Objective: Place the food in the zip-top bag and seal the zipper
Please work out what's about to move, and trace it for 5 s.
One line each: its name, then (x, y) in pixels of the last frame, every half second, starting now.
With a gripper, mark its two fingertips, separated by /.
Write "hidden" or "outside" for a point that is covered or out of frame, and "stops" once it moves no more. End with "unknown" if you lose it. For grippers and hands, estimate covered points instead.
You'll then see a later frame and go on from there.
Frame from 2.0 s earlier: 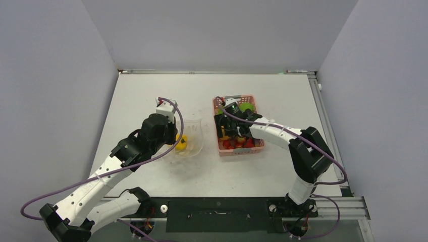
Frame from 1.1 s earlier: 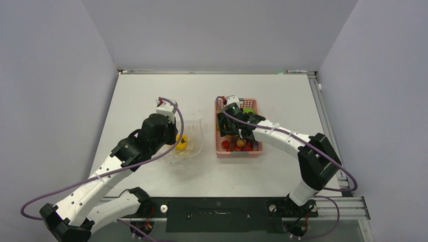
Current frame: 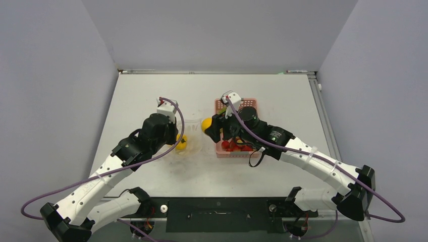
yellow lemon: (209, 126) (194, 136) (184, 144) (181, 147) (181, 147) (181, 147) (181, 147) (181, 147) (180, 147) stops
yellow bell pepper: (179, 142) (179, 142) (176, 142) (170, 144) (170, 144) (170, 144) (170, 144) (170, 144) (172, 142) (178, 136) (183, 132)
robot's right gripper: (206, 131)/(217, 124) (191, 143)/(201, 135) (181, 149)/(190, 141) (176, 153)/(185, 145) (174, 154)/(186, 144) (181, 148)/(195, 138) (194, 141)/(209, 133) (198, 144)/(209, 140) (198, 141)/(199, 140) (196, 124)/(198, 124) (197, 118)/(199, 117)

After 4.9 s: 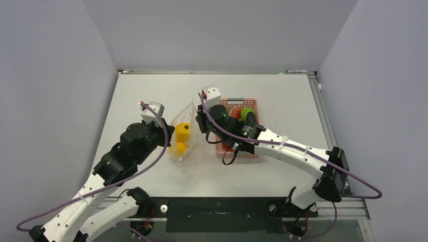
clear zip-top bag: (183, 132) (183, 134) (184, 135) (183, 137) (182, 139) (188, 134) (185, 137) (176, 139) stops
yellow lemon: (178, 149) (177, 151) (177, 152) (176, 154) (175, 156) (188, 155) (180, 157) (167, 154) stops
yellow bell pepper: (183, 132) (183, 134) (183, 137) (182, 140) (181, 142) (189, 139) (187, 141) (176, 142) stops
robot's right gripper: (197, 118)/(198, 117) (201, 123)/(203, 122) (199, 120)/(202, 119) (197, 124)/(202, 122) (198, 120)/(212, 114) (220, 106)/(238, 102) (223, 105)/(242, 102) (231, 108)/(249, 105) (235, 111)/(252, 108) (237, 112)/(253, 108) (241, 113)/(252, 110)

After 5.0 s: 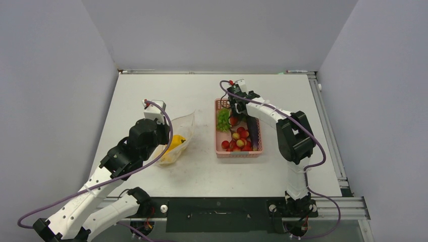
yellow bell pepper: (175, 142) (175, 142) (175, 142) (175, 142) (175, 143) (174, 144) (173, 145) (171, 147) (170, 149) stops
round green fruit: (245, 115) (245, 115) hidden (218, 102) (208, 109) (196, 119) (185, 129) (183, 134) (182, 138) (181, 142) (182, 143)
robot's right gripper: (241, 114)/(253, 110) (240, 112)/(252, 109) (236, 99)/(249, 97) (219, 97)/(232, 94) (197, 113)/(208, 106) (180, 129)/(190, 121) (179, 129)/(191, 121) (180, 125)/(193, 118) (175, 124)/(194, 115) (178, 124)/(197, 113) (192, 119)/(212, 109)

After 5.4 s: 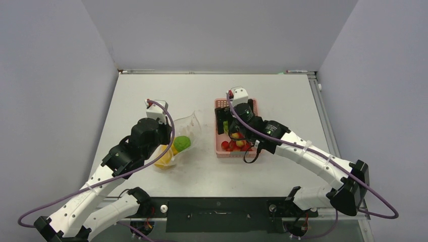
purple eggplant: (252, 126) (252, 126) (252, 126) (252, 126) (252, 126) (252, 126) (252, 123) (251, 113) (245, 105) (221, 106) (207, 108)
robot's right gripper: (217, 122)/(238, 116) (230, 133)/(251, 128) (240, 131)/(258, 127) (241, 121)/(256, 118) (242, 119)/(255, 116) (244, 121)/(255, 117) (246, 120)/(254, 117) (245, 108)/(255, 106) (234, 99)/(244, 98) (212, 101)/(222, 99) (196, 104)/(205, 103)

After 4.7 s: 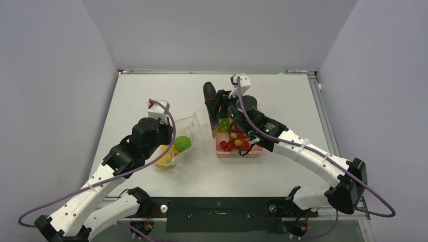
purple eggplant: (211, 107) (205, 108) (198, 110) (193, 112) (192, 118) (193, 127) (194, 140) (192, 145) (189, 145) (184, 142) (184, 142)
robot's right gripper: (207, 102)/(216, 100) (192, 102)/(201, 100) (190, 107)/(199, 104) (188, 113)/(197, 108) (186, 117)/(195, 111) (183, 120)/(196, 110) (188, 116)/(203, 105) (182, 118)/(198, 104) (188, 129)/(201, 116) (193, 144)/(204, 133) (197, 148)/(209, 140)

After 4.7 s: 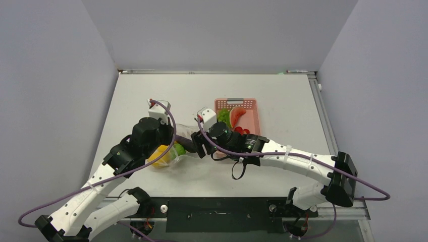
clear zip-top bag: (175, 146) (175, 146) (176, 146) (179, 139) (180, 134) (181, 136) (183, 140) (182, 142) (181, 143) stops
yellow lemon: (157, 160) (157, 160) (157, 160) (166, 157) (168, 157) (171, 160) (173, 163) (170, 163) (166, 163) stops
yellow bell pepper: (165, 152) (165, 152) (165, 152) (174, 144) (176, 139) (177, 142) (179, 146) (177, 146) stops
purple eggplant: (184, 142) (184, 142) (185, 143) (185, 135) (183, 131) (184, 133) (187, 136) (187, 138) (187, 140) stops
robot's right gripper: (194, 146)/(205, 137) (198, 148)/(209, 142) (202, 145)/(205, 144) (198, 137)/(200, 136) (191, 122)/(193, 121) (194, 122)/(196, 121) (202, 133)/(203, 132) (200, 134)/(207, 132) (209, 123)/(221, 118) (225, 125)/(240, 121) (234, 140)/(249, 135)

